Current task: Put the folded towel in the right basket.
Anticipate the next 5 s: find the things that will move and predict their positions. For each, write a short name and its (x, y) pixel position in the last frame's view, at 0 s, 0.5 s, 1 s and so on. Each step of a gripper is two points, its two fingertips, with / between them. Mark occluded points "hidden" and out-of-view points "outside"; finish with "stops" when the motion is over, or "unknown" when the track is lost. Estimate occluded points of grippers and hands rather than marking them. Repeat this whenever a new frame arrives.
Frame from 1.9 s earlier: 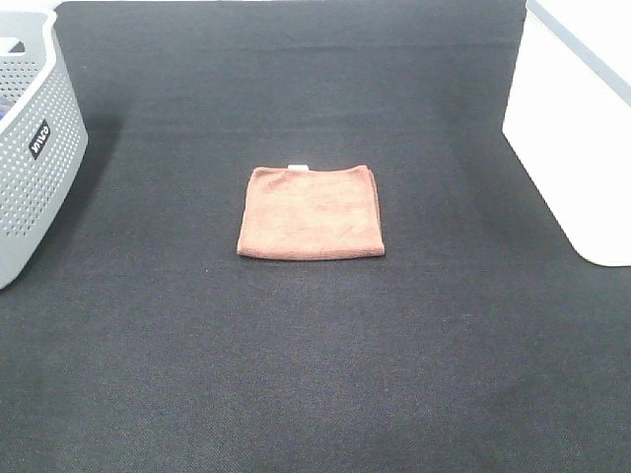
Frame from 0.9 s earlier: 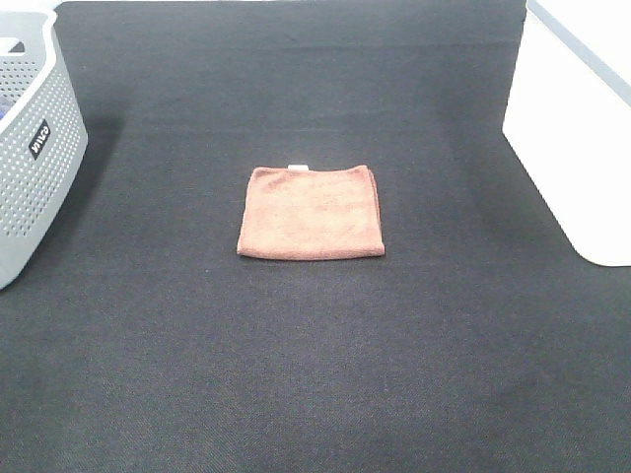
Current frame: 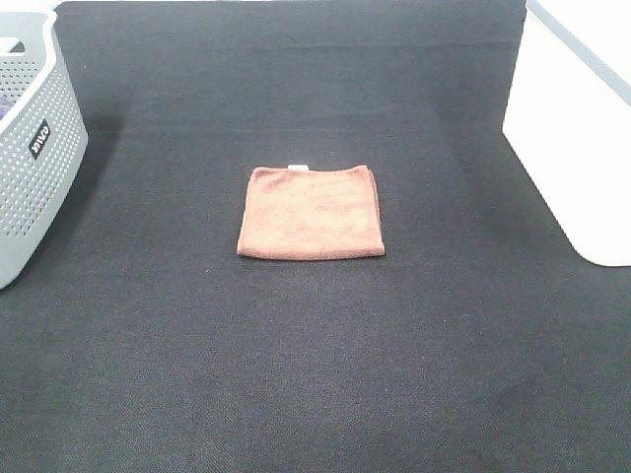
black robot gripper: outside outside outside outside outside outside (586, 80)/(621, 110) (486, 81)/(552, 107) (446, 124)/(503, 147) (406, 167)/(454, 186) (371, 199)/(412, 215)

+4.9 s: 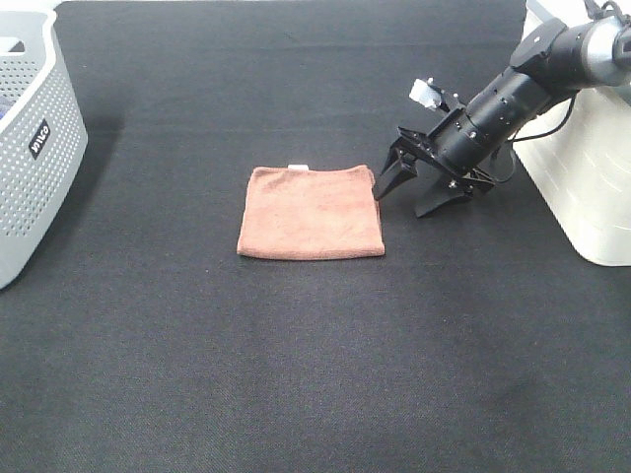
folded orange towel: (311, 214) (311, 214) (311, 214) (310, 211) (344, 157) (395, 61) (527, 11) (602, 35) hidden hidden hidden
black robot gripper: (377, 198)/(418, 215) (356, 202)/(394, 214) (349, 207)/(370, 211) (351, 197)/(357, 195) (354, 121)/(359, 121) outside outside outside outside outside outside

